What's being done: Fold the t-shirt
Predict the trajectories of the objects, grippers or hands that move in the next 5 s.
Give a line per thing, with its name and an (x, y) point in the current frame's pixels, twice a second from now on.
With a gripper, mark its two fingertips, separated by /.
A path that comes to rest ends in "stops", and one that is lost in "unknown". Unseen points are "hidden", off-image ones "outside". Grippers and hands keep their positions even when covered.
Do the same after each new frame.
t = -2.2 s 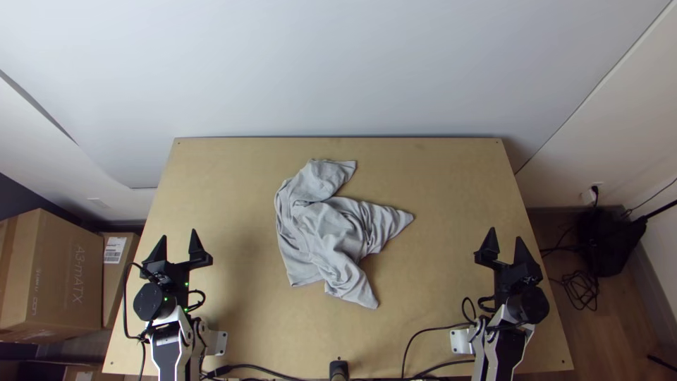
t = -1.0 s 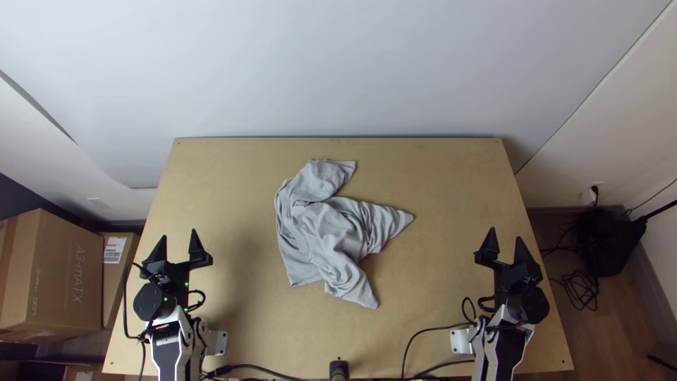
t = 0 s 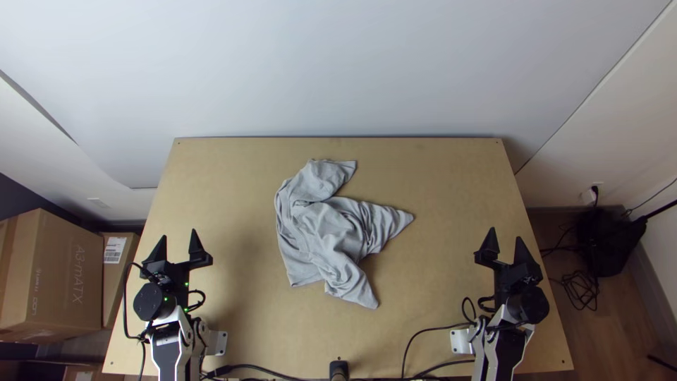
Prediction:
robot's left gripper: (168, 235)/(200, 229) (167, 235)/(200, 229) (167, 235)/(200, 229) (165, 235)/(197, 229) (160, 232)/(194, 226) (158, 224)/(192, 218) (168, 222)/(200, 217) (183, 228)/(212, 226) (198, 235)/(225, 231) stops
robot's right gripper: (492, 226)/(520, 237) (492, 226)/(519, 236) (503, 229)/(532, 243) (503, 229)/(534, 243) (521, 215)/(558, 228) (528, 200)/(567, 211) (482, 190)/(516, 190) (400, 244)/(424, 226) (364, 292)/(380, 261) (340, 300)/(350, 265) (327, 298)/(337, 266)

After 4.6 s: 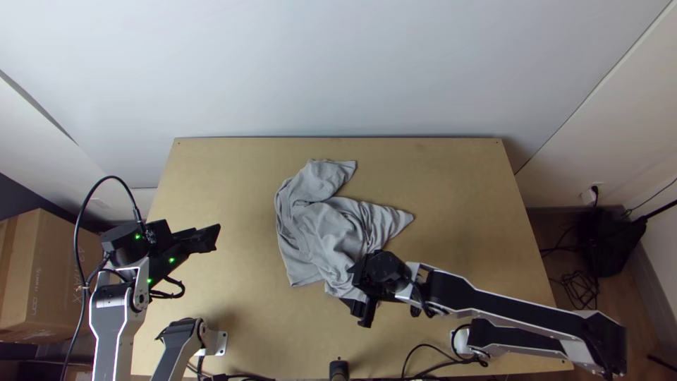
gray t-shirt: (331, 230) (331, 230) (331, 230) (331, 228) (333, 219) (341, 207) (348, 202) (350, 202) (358, 195) (353, 189) (358, 184)
robot's left gripper: (196, 230)/(223, 227) (198, 231)/(225, 228) (199, 231)/(226, 227) (204, 236)/(231, 234) (223, 250)/(249, 260) (244, 258)/(266, 275) (261, 264)/(283, 280) (283, 272)/(303, 290) (271, 259)/(293, 273) (202, 234)/(226, 237) (183, 195)/(203, 190)
robot's right gripper: (337, 301)/(347, 267) (328, 296)/(338, 265) (331, 282)/(343, 255) (330, 274)/(346, 248) (331, 173)/(358, 155) (380, 107)/(412, 102) (392, 93)/(427, 91) (395, 92)/(430, 91) (420, 88)/(456, 89) (437, 94)/(473, 98) (450, 106)/(485, 110)

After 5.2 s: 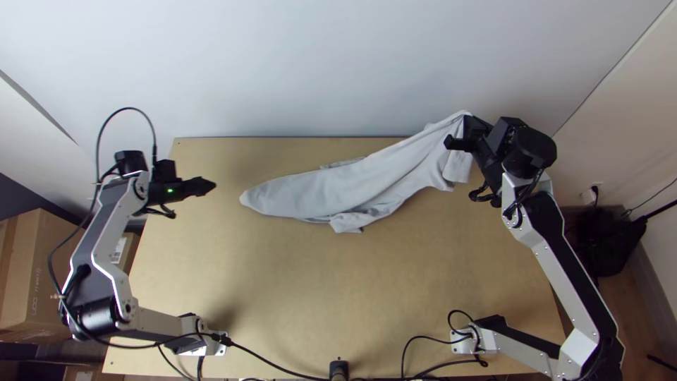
gray t-shirt: (366, 182) (367, 183) (363, 185) (360, 187) (360, 187) (359, 188) (352, 198) (351, 212) stops
robot's left gripper: (202, 187)/(222, 184) (276, 219)/(295, 241) (323, 236)/(340, 261) (340, 232)/(357, 253) (346, 227)/(365, 245) (316, 209)/(337, 226) (281, 244)/(297, 268) (318, 259)/(329, 283) (292, 265)/(304, 290) (298, 255)/(309, 280) (303, 259)/(314, 284)
robot's right gripper: (450, 109)/(485, 113) (442, 112)/(477, 116) (427, 116)/(462, 117) (416, 122)/(451, 122) (422, 120)/(458, 120) (427, 123)/(463, 124) (419, 148)/(452, 147) (430, 156)/(462, 158) stops

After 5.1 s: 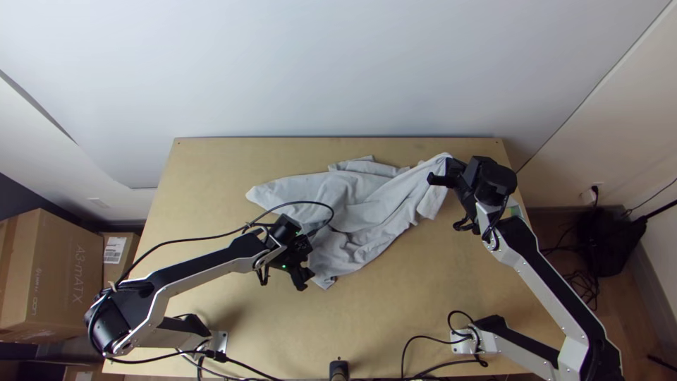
gray t-shirt: (352, 212) (346, 204) (340, 197) (330, 160) (318, 114) (354, 208) (359, 287) (336, 293) (340, 279) (340, 254) (335, 238)
robot's left gripper: (306, 259)/(317, 284) (300, 244)/(316, 264) (217, 197)/(247, 203) (151, 145)/(188, 139) (84, 94)/(130, 84) outside/(23, 179) (123, 230)/(162, 236) (204, 236)/(234, 240) (224, 212)/(249, 211) (231, 181)/(253, 176) (222, 156)/(242, 144)
robot's right gripper: (433, 153)/(464, 157) (436, 163)/(468, 167) (418, 185)/(447, 184) (420, 127)/(449, 128) (493, 51)/(534, 50) (662, 151)/outside (556, 173)/(586, 152) (414, 197)/(439, 192) (400, 169)/(424, 171) (394, 145)/(417, 149) (399, 122)/(422, 128)

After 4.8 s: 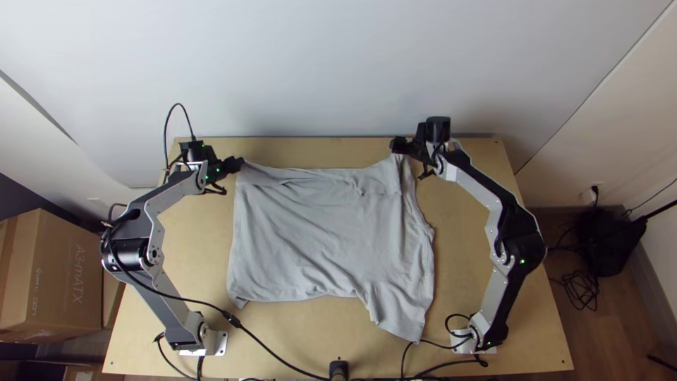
robot's left gripper: (227, 167)/(248, 159) (213, 152)/(233, 140) (200, 199)/(227, 193) (192, 236)/(221, 233) (193, 246)/(223, 244) (192, 249)/(222, 248) (193, 260)/(224, 263) (207, 289)/(235, 301) (213, 286)/(240, 300) (218, 287)/(244, 301) (227, 283)/(252, 299)
robot's right gripper: (389, 138)/(412, 142) (426, 115)/(450, 130) (447, 215)/(474, 230) (433, 262)/(461, 271) (420, 270)/(447, 277) (414, 290)/(442, 293) (406, 305)/(434, 302) (403, 292)/(429, 289) (404, 283)/(430, 280) (407, 278)/(433, 276) (413, 269)/(439, 270)

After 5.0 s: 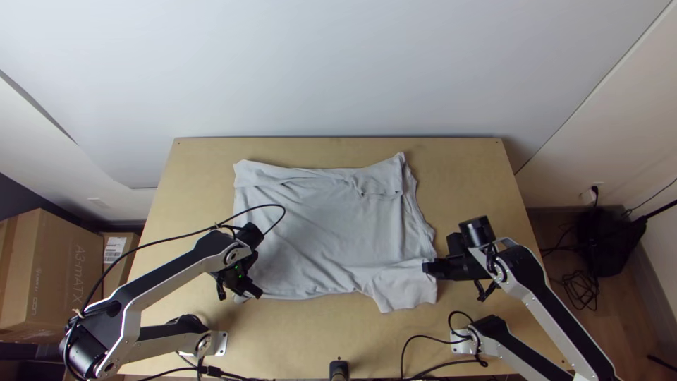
gray t-shirt: (336, 234) (333, 216) (334, 169) (314, 111) (354, 141) (340, 249) (333, 280) (332, 243) (334, 223) stops
robot's left gripper: (227, 283)/(252, 299) (215, 251)/(244, 255) (176, 165)/(212, 166) (126, 68)/(170, 65) outside (36, 183)/(89, 179) (203, 205)/(232, 203) (218, 169)/(243, 165) (230, 149)/(252, 143) (228, 163)/(249, 155) (232, 180)/(253, 173)
robot's right gripper: (413, 269)/(439, 270) (426, 240)/(452, 246) (447, 133)/(477, 137) (458, 30)/(495, 34) outside (609, 146)/(639, 132) (424, 189)/(449, 189) (414, 143)/(436, 149) (410, 126)/(430, 135) (406, 139)/(426, 150) (406, 161)/(427, 172)

